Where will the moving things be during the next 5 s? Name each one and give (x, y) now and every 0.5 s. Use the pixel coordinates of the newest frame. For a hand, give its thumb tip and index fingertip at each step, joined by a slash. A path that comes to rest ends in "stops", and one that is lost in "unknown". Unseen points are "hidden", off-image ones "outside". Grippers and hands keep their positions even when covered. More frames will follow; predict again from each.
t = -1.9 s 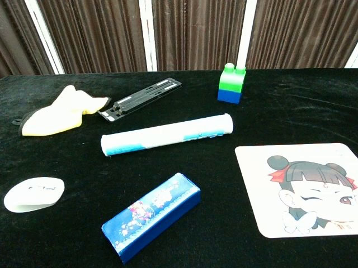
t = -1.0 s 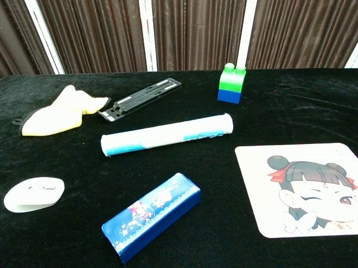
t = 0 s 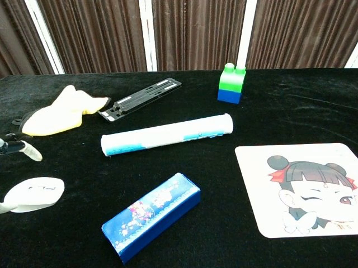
white computer mouse: (35, 194) (35, 194) (36, 195) (53, 171) (91, 122) (157, 119) (213, 128) (237, 152) (236, 164) stops
left robot hand: (17, 206)/(40, 159) (25, 208)/(45, 168) (32, 212)/(49, 179) (50, 189)/(66, 156) (88, 139)/(104, 108) (151, 134)/(169, 107) (206, 141)/(223, 117) (226, 154)/(248, 118) (176, 132)/(206, 74) (72, 103)/(108, 36) outside

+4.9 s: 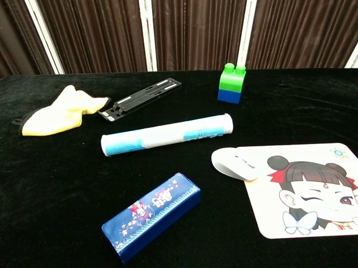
white computer mouse: (236, 164) (236, 164) (236, 164) (236, 164) (236, 164) (235, 162) (235, 154) (288, 150) (303, 179) (310, 171) (315, 167)
right robot hand: outside (293, 160)/(272, 107) (258, 169)/(249, 118) (231, 175)/(230, 128) (229, 176)/(231, 133) (232, 178)/(236, 147) (232, 168)/(235, 137) (290, 165)/(284, 134) (304, 195)/(295, 161) (316, 186)/(300, 153) (323, 182)/(303, 150)

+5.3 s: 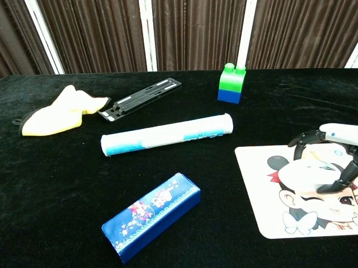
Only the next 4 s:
white computer mouse: (309, 175) (304, 176) (304, 176) (303, 176) (299, 173) (290, 169) (283, 168) (277, 168) (276, 168)
right robot hand: (317, 190)/(296, 160) (323, 190)/(288, 143) (335, 185)/(303, 132) (328, 187)/(298, 135) (318, 180)/(292, 130) (311, 169)/(287, 121) (302, 166)/(278, 119) (298, 160)/(276, 113) (304, 155)/(284, 104)

